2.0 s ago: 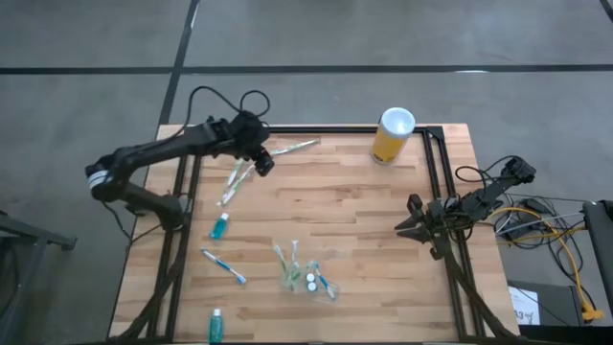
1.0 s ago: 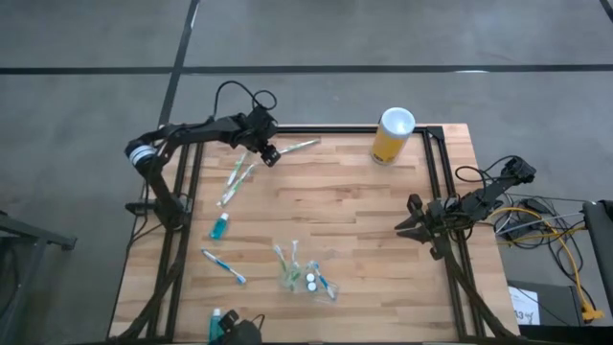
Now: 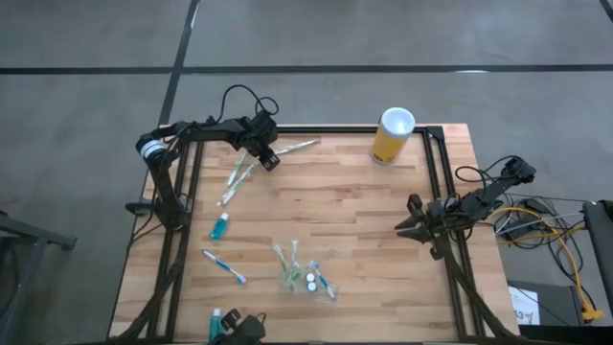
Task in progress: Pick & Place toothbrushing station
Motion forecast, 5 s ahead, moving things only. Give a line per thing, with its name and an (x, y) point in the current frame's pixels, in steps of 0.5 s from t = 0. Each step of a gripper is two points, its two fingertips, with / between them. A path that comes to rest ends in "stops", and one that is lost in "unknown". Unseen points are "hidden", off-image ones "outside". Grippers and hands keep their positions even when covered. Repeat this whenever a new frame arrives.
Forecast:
green and white toothbrush: (292, 148) (292, 150) (287, 153) (283, 153) (280, 153) (278, 155) (278, 165) (278, 186) (280, 213) (281, 237) (282, 262)
robot's left gripper: (264, 148)/(268, 153) (268, 152)/(268, 152) (267, 144)/(268, 144) (266, 131)/(266, 131) (267, 132)/(267, 132) (264, 134)/(264, 134) (264, 143)/(264, 143) (264, 166)/(264, 166) (266, 193)/(266, 193) (259, 221)/(259, 222) (274, 241)/(274, 241)

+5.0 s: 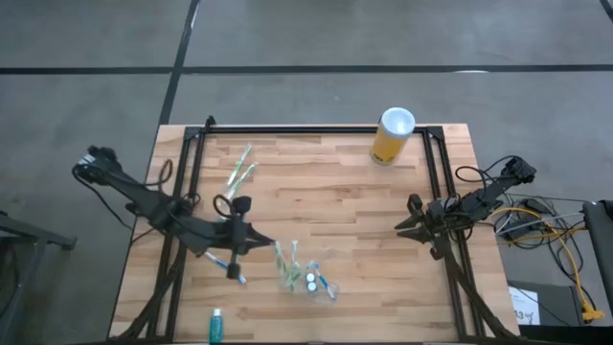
robot's left gripper: (274, 241)/(274, 241) (280, 242)/(280, 242) (280, 245)/(280, 246) (279, 246)/(280, 247) (278, 241)/(280, 250) (267, 207)/(271, 217) (266, 184)/(273, 191) (254, 165)/(261, 170) (248, 156)/(255, 161) stops

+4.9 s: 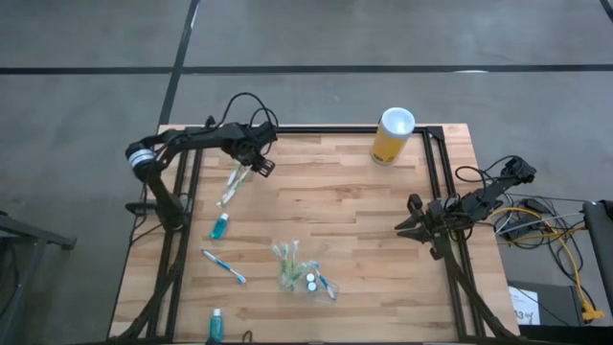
green and white toothbrush: (237, 185) (237, 185) (239, 184) (241, 183) (252, 164) (269, 150) (277, 174) (272, 219) (273, 249) (281, 263) (284, 268)
robot's left gripper: (248, 157)/(254, 161) (250, 161)/(256, 165) (250, 166)/(252, 167) (257, 164)/(257, 164) (267, 140)/(267, 140) (271, 128)/(271, 128) (288, 158)/(288, 158) (279, 209)/(279, 209) (262, 241)/(262, 241) (280, 259)/(280, 259) (279, 259)/(279, 260)

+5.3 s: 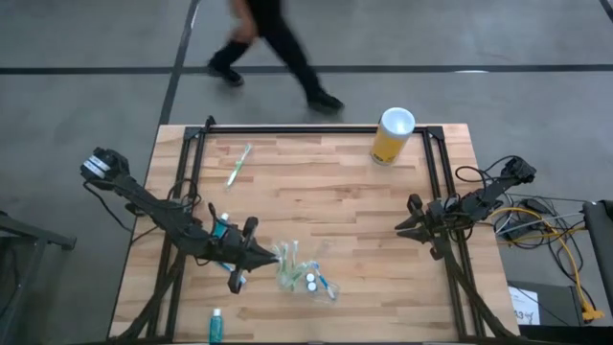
robot's left gripper: (278, 259)/(278, 259) (279, 263)/(278, 263) (286, 269)/(286, 270) (284, 265)/(283, 265) (287, 267)/(286, 268) (289, 269)/(289, 270) (289, 266)/(289, 272) (285, 256)/(284, 264) (279, 245)/(278, 253) (266, 205)/(269, 211) (256, 155)/(261, 158)

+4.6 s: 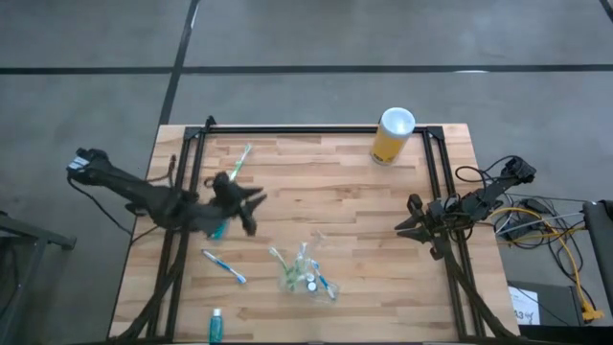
green and white toothbrush: (239, 165) (239, 165) (239, 165) (239, 165) (237, 164) (235, 164) (238, 165) (245, 151) (253, 138) (261, 142) (265, 177)
robot's left gripper: (263, 189)/(267, 195) (253, 149)/(258, 151) (243, 145)/(250, 146) (242, 143)/(252, 146) (243, 142)/(252, 146) (245, 145)/(254, 148) (247, 148)/(249, 148) (251, 140)/(251, 140) (259, 115)/(260, 115) (269, 126)/(269, 126) (274, 163)/(274, 164)

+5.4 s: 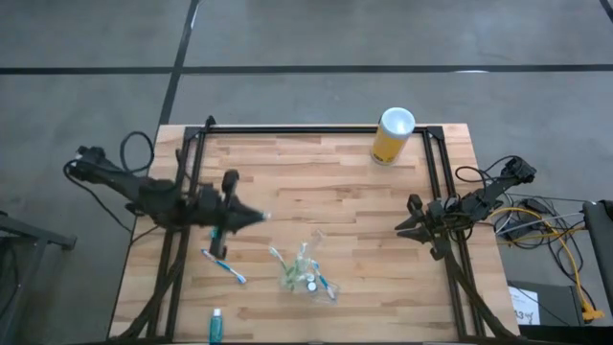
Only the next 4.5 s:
green and white toothbrush: (261, 219) (265, 251) (278, 267) (290, 275) (297, 277) (300, 277) stops
clear plastic organizer: (309, 281) (309, 281) (309, 281) (309, 281) (310, 281) (311, 279) (313, 276) (313, 272) stops
robot's left gripper: (267, 213)/(267, 214) (267, 254)/(267, 255) (283, 267)/(283, 267) (294, 272)/(294, 273) (301, 275)/(301, 275) (300, 271)/(300, 272) (299, 267)/(299, 267) (301, 273)/(301, 273) (299, 274)/(300, 275) (300, 271)/(301, 280)

